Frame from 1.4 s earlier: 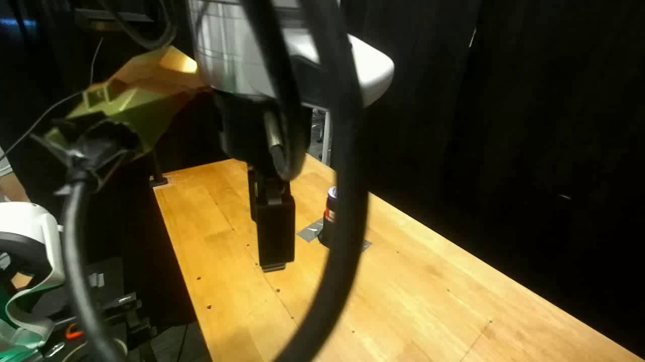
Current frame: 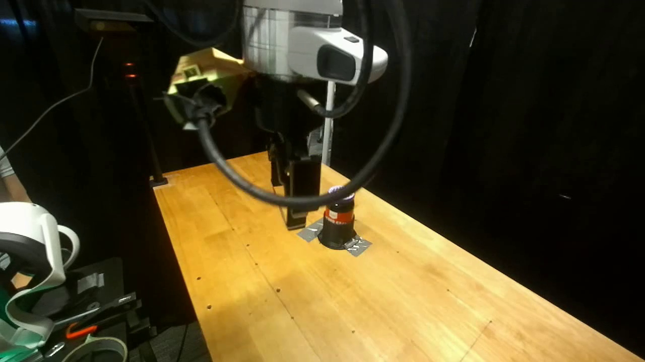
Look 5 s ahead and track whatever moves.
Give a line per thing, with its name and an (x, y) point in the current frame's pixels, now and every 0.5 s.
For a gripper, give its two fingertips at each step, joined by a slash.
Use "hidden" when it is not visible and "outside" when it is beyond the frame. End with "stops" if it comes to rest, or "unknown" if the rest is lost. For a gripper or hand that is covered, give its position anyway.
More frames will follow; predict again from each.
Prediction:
gripper: (296, 228)/(280, 188) (333, 187)/(310, 164) (354, 189)/(332, 170) (357, 190)/(335, 173) (360, 198)/(338, 181) (362, 208)/(340, 192) (358, 208)/(335, 192) (348, 213)/(325, 194) (341, 224)/(318, 202) (338, 233)/(321, 215) (335, 230)/(331, 225)

